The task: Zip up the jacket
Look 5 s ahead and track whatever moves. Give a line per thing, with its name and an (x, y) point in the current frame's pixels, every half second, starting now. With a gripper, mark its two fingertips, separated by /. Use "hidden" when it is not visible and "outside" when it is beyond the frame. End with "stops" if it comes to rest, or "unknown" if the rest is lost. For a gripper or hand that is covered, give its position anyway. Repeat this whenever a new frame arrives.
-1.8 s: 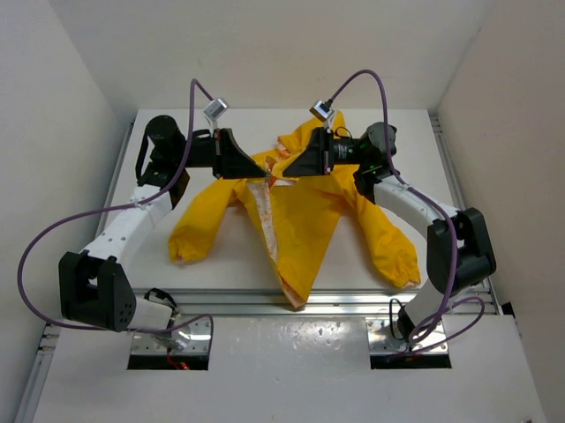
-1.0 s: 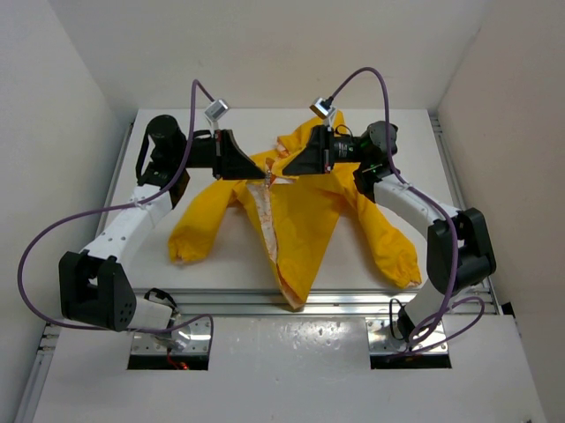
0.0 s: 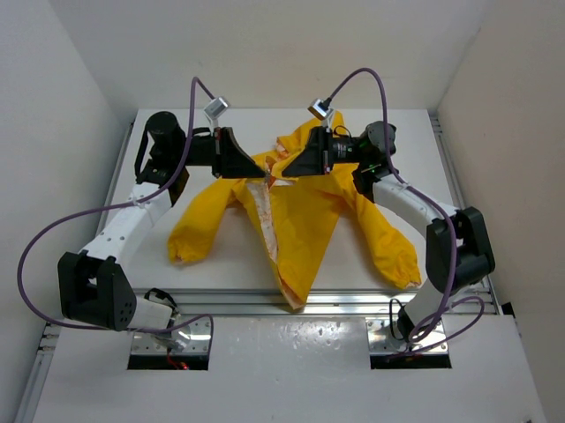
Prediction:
robot's left gripper: (265, 173)/(265, 173) (265, 174)/(265, 174) (266, 172)/(266, 172) (269, 176)/(269, 176) (274, 178)/(274, 178) (274, 179)/(274, 179) (274, 177)/(274, 177) (274, 171)/(274, 171) (271, 163)/(271, 163) stops
robot's right gripper: (282, 172)/(282, 172) (282, 171)/(282, 171) (280, 177)/(280, 177) (281, 184)/(281, 184) (285, 189)/(285, 188) (300, 176)/(294, 177) (315, 193)/(320, 192) (303, 191)/(305, 196) (294, 161)/(297, 170) (290, 166)/(296, 176) (284, 161)/(286, 167)

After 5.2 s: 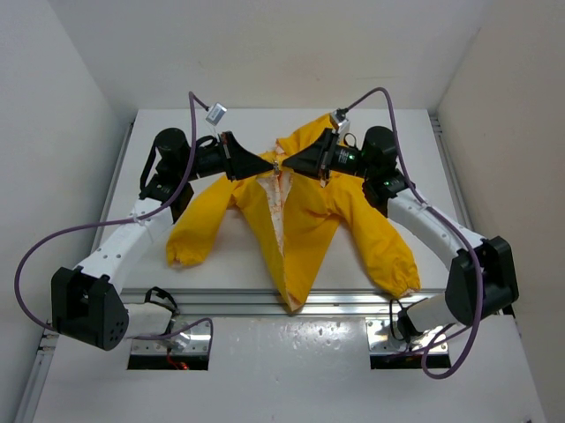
robot's left gripper: (273, 164)/(273, 164) (273, 167)/(273, 167) (272, 168)/(272, 168) (273, 170)/(273, 170) (273, 174)/(273, 174) (275, 176)/(275, 176) stops
robot's right gripper: (283, 162)/(284, 164) (282, 165)/(282, 166) (282, 171)/(282, 171) (281, 178)/(281, 178) (283, 183)/(283, 183) (282, 189)/(283, 188) (280, 182)/(280, 183) (282, 177)/(282, 177) (280, 187)/(280, 187) (280, 196)/(280, 195) (282, 200)/(282, 199)

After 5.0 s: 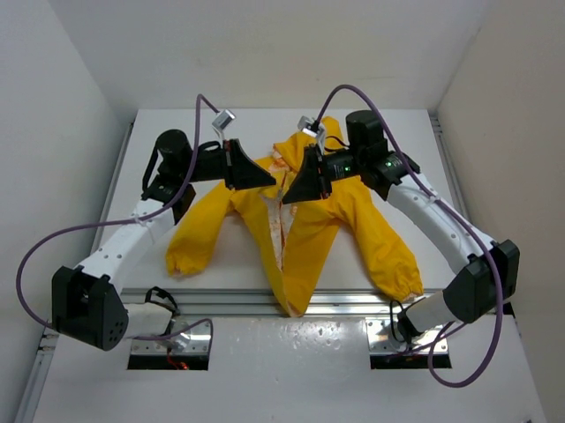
robot's left gripper: (275, 178)/(275, 178) (260, 167)/(264, 176) (274, 198)/(275, 210) (274, 191)/(276, 203) (277, 193)/(279, 205) (279, 193)/(280, 200) (279, 188)/(280, 194) (279, 190)/(280, 195) (280, 191)/(281, 194) (281, 195)/(281, 195) (284, 193)/(284, 193)
robot's right gripper: (282, 200)/(282, 199) (284, 199)/(283, 199) (284, 200)/(283, 200) (283, 199)/(283, 199) (282, 197)/(282, 197) (282, 198)/(282, 198) (282, 200)/(282, 200) (282, 199)/(282, 199) (283, 204)/(282, 204) (282, 206)/(282, 205) (281, 212)/(281, 212)

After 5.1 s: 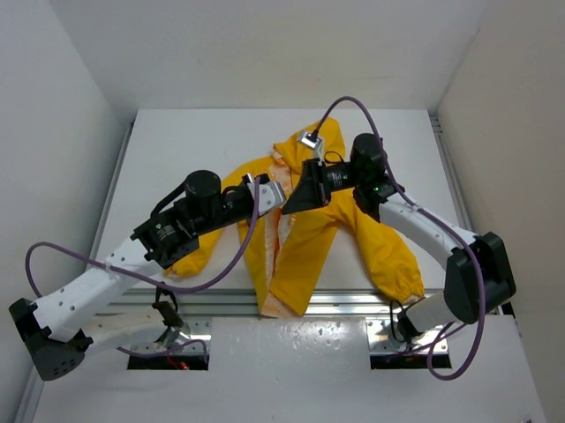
robot's left gripper: (283, 190)/(283, 190) (263, 162)/(263, 162) (262, 144)/(262, 144) (264, 146)/(264, 146) (267, 149)/(267, 149) (266, 158)/(266, 158) (289, 175)/(289, 175) (305, 196)/(305, 196) (279, 203)/(279, 203) (273, 179)/(273, 179) (274, 169)/(274, 169)
robot's right gripper: (281, 212)/(281, 212) (304, 196)/(305, 191) (281, 210)/(288, 201) (261, 194)/(273, 187) (262, 174)/(272, 170) (270, 165)/(271, 165) (297, 187)/(297, 187) (313, 204)/(314, 203) (313, 191)/(322, 188) (306, 171)/(310, 176) (286, 173)/(290, 186)

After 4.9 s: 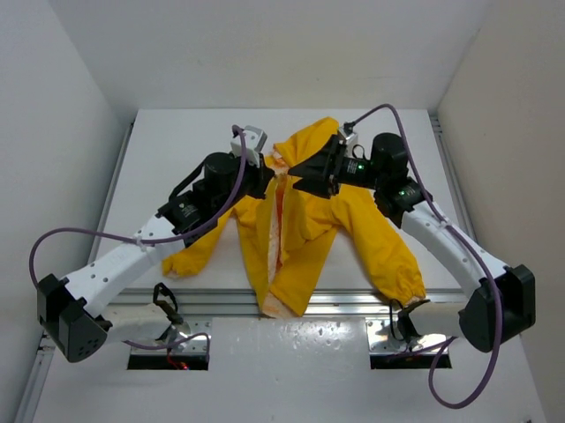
yellow hooded jacket: (299, 218) (299, 218) (299, 218) (299, 218) (300, 218) (300, 218) (299, 218) (292, 213) (270, 203) (226, 195) (232, 210)
robot's left gripper: (273, 170)/(273, 170) (277, 169)/(277, 169) (281, 170)/(281, 170) (283, 172)/(283, 172) (291, 177)/(291, 177) (296, 182)/(296, 182) (289, 178)/(289, 178) (253, 157)/(253, 157) (229, 125)/(229, 125) (169, 120)/(169, 120) (238, 143)/(238, 143)
robot's right gripper: (289, 171)/(293, 183) (279, 171)/(284, 185) (287, 170)/(293, 184) (290, 170)/(291, 172) (294, 177)/(294, 178) (302, 187)/(302, 187) (306, 189)/(307, 189) (322, 182)/(322, 182) (372, 157)/(372, 158) (422, 141)/(420, 143) (330, 197)/(337, 167)

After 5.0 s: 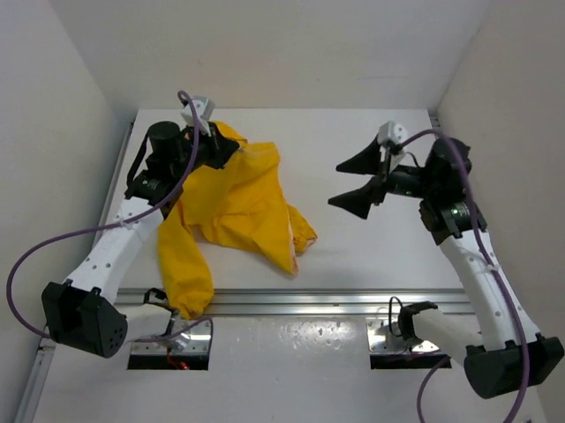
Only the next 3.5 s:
yellow hooded jacket: (232, 211) (252, 221) (261, 226) (271, 229) (287, 236) (288, 234) (241, 190) (240, 194)
robot's left gripper: (238, 143)/(238, 143) (260, 159)/(260, 159) (266, 164)/(266, 164) (279, 167)/(279, 167) (269, 177)/(269, 177) (251, 146)/(251, 146) (229, 63)/(229, 63) (216, 112)/(248, 121)
robot's right gripper: (330, 197)/(337, 167) (296, 205)/(302, 171) (275, 193)/(279, 176) (295, 195)/(295, 194) (320, 225)/(320, 223) (327, 223)/(329, 217) (326, 212)/(341, 189) (339, 196)/(363, 181)

